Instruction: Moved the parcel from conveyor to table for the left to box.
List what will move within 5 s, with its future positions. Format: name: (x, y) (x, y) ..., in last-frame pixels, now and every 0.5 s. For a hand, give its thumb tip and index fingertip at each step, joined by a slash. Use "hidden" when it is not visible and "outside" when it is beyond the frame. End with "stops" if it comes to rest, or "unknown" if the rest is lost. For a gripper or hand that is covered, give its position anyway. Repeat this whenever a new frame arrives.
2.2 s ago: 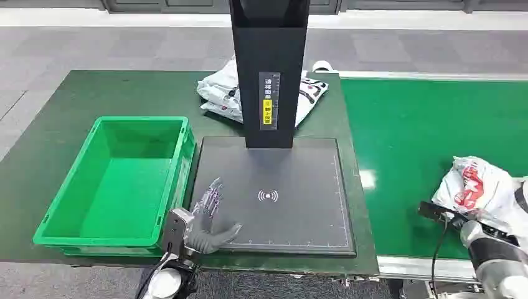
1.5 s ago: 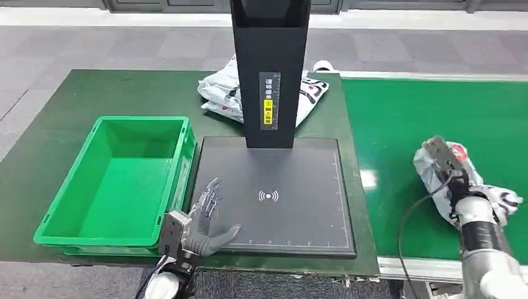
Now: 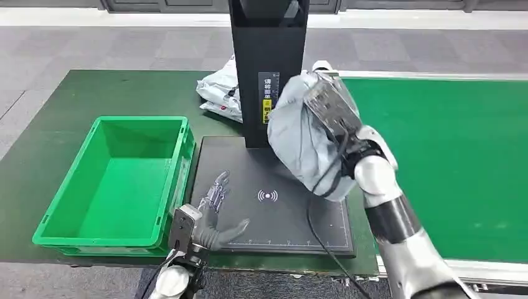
white parcel with red and black print: (313, 135) (287, 153) (261, 170) (246, 181) (247, 182) (248, 183) (248, 183) (244, 182) (224, 172) (213, 118) (179, 99)
white parcel with a red smudge: hidden hidden hidden hidden hidden hidden (524, 166) (524, 169) (524, 174) (523, 177) (523, 181)
left robot hand: (248, 221)/(227, 172) (255, 214)/(228, 172) (261, 208)/(230, 172) (261, 204)/(230, 174) (250, 205)/(226, 178) (239, 205)/(223, 183) (231, 201)/(218, 183) (225, 191)/(210, 175) (200, 124)/(183, 111) (184, 64)/(167, 50) (144, 38)/(126, 21)
right robot hand: (310, 111)/(318, 79) (285, 136)/(287, 106) (259, 160)/(256, 133) (255, 178)/(253, 146) (283, 186)/(293, 138) (310, 194)/(333, 130) (327, 200)/(356, 125) (327, 202)/(356, 127) (322, 197)/(347, 128) (324, 198)/(350, 134) (329, 207)/(354, 146)

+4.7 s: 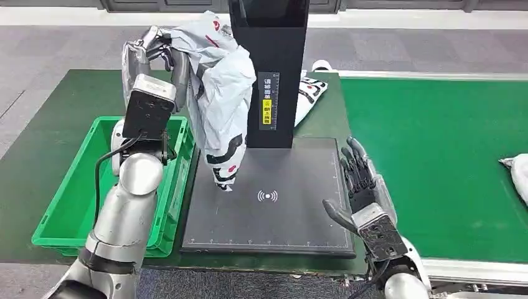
white parcel with red and black print: (214, 95) (155, 102) (127, 89) (132, 118) (138, 146) (139, 152) stops
white parcel with a red smudge: (523, 178) (522, 183) (521, 188) (520, 192) (518, 195) (516, 198) (513, 201) (510, 203) (506, 205) (502, 205) (497, 206)
left robot hand: (180, 51)/(163, 35) (120, 30)/(101, 12) (102, 48)/(82, 34) (87, 82)/(61, 49) (71, 117)/(39, 65) outside outside (68, 132)/(45, 80) (164, 170)/(144, 115) (237, 202)/(217, 143) (244, 206)/(223, 149)
right robot hand: (325, 201)/(351, 138) (332, 211)/(356, 151) (336, 217)/(361, 157) (338, 218)/(364, 158) (341, 218)/(367, 160) (339, 220)/(365, 160) (337, 221)/(363, 159) (356, 207)/(393, 156) (415, 217)/(453, 168) (455, 228)/(496, 185) (472, 220)/(511, 188)

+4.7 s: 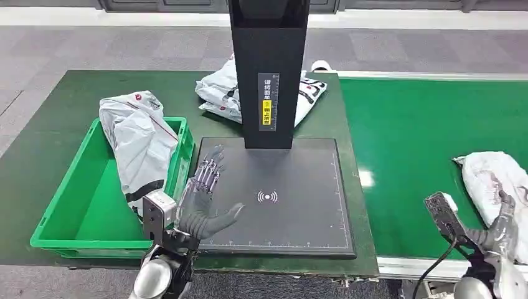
white parcel with a red smudge: (500, 206) (496, 206) (492, 206) (488, 206) (483, 206) (479, 206) (474, 206) (468, 207) (461, 208) (456, 209) (450, 209)
left robot hand: (243, 206)/(221, 146) (245, 207)/(225, 151) (248, 209)/(228, 155) (248, 212)/(229, 160) (249, 216)/(229, 165) (251, 218)/(232, 169) (252, 219)/(234, 172) (251, 220)/(233, 173) (250, 220)/(231, 175) (249, 221)/(230, 178) (248, 223)/(229, 180)
right robot hand: (460, 229)/(503, 192) (481, 214)/(516, 186) (499, 203)/(526, 183) (500, 210)/(526, 193) (501, 217)/(526, 203) (494, 223)/(522, 212) (486, 228)/(517, 217) (483, 231)/(516, 216) (479, 225)/(512, 208) (469, 206)/(502, 189) (460, 187)/(493, 171)

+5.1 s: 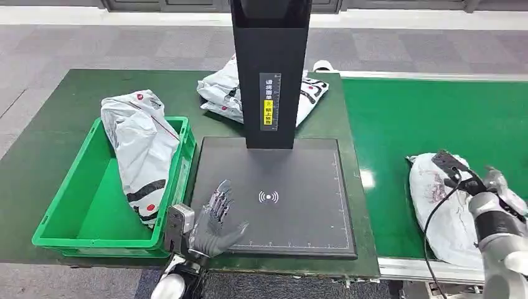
white parcel with a red smudge: (449, 209) (443, 209) (441, 210) (437, 218) (431, 210) (414, 191) (388, 176) (335, 165) (297, 160) (264, 157) (256, 159)
white parcel with long red streaks: hidden (526, 166) (526, 168) (526, 172) (525, 177) (525, 181) (524, 188) (523, 194) (522, 198) (520, 202) (517, 204)
left robot hand: (248, 223)/(229, 181) (248, 222)/(229, 181) (247, 222)/(229, 182) (248, 224)/(230, 184) (242, 223)/(222, 185) (237, 221)/(216, 184) (239, 221)/(217, 182) (243, 219)/(221, 178) (248, 218)/(224, 178) (252, 219)/(226, 179) (254, 214)/(226, 178)
right robot hand: (458, 183)/(491, 168) (424, 211)/(452, 188) (414, 221)/(430, 199) (416, 232)/(431, 213) (416, 218)/(431, 199) (411, 187)/(420, 168) (395, 172)/(397, 152) (334, 158)/(339, 138) (300, 148)/(306, 126) (274, 138)/(281, 116) (242, 160)/(249, 124)

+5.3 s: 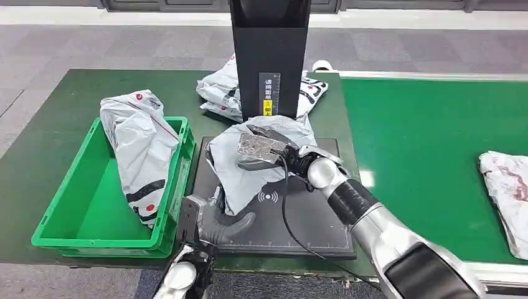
white parcel with red and black print: (139, 152) (139, 152) (139, 152) (139, 152) (139, 152) (139, 152) (139, 152) (139, 152) (135, 156) (130, 161) (129, 173)
white parcel with a red smudge: (255, 159) (253, 159) (245, 154) (251, 158) (256, 162) (258, 177) (254, 170) (164, 88) (103, 68) (54, 68) (73, 100)
white parcel with long red streaks: (515, 204) (512, 205) (507, 205) (504, 205) (500, 205) (495, 205) (491, 205) (487, 205) (483, 205) (479, 205) (475, 205)
left robot hand: (254, 214)/(226, 178) (254, 213)/(225, 178) (238, 214)/(213, 179) (233, 208)/(212, 182) (227, 203)/(212, 185) (219, 198)/(207, 185) (207, 181)/(198, 170) (92, 102)/(71, 97) (40, 85)/(23, 77) (10, 87)/(2, 74) (58, 111)/(49, 97)
right robot hand: (238, 164)/(248, 126) (235, 167)/(244, 128) (252, 149)/(265, 90) (282, 175)/(296, 118) (312, 200)/(327, 146) (322, 211)/(338, 156) (325, 214)/(342, 158) (334, 219)/(352, 162) (341, 222)/(360, 169) (348, 225)/(367, 176) (349, 225)/(367, 176)

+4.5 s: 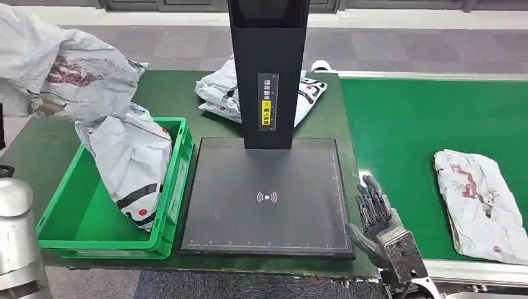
white parcel with red and black print: (130, 161) (129, 173) (128, 184) (125, 191) (121, 191) (116, 192) stops
white parcel with a red smudge: (54, 68) (73, 100) (93, 132) (98, 152) (84, 155) (69, 159) (70, 159) (70, 159) (70, 161) (71, 163) (72, 166)
white parcel with long red streaks: (479, 205) (475, 205) (470, 205) (466, 205) (460, 205) (455, 205) (449, 205) (444, 204) (439, 204) (433, 204) (428, 203)
left robot hand: (10, 87)/(2, 74) (58, 111)/(49, 97) (107, 136)/(97, 120) (127, 156)/(114, 140) (104, 171)/(87, 154) (81, 185)/(59, 168) (89, 170)/(80, 143) (98, 155)/(101, 118) (120, 153)/(129, 110) (163, 173)/(168, 128) (206, 192)/(207, 146)
right robot hand: (348, 225)/(367, 176) (349, 225)/(367, 176) (351, 225)/(368, 175) (351, 224)/(367, 174) (350, 220)/(366, 170) (348, 216)/(364, 167) (348, 217)/(364, 169) (349, 219)/(365, 171) (363, 214)/(381, 170) (399, 199)/(421, 165) (434, 185)/(460, 159)

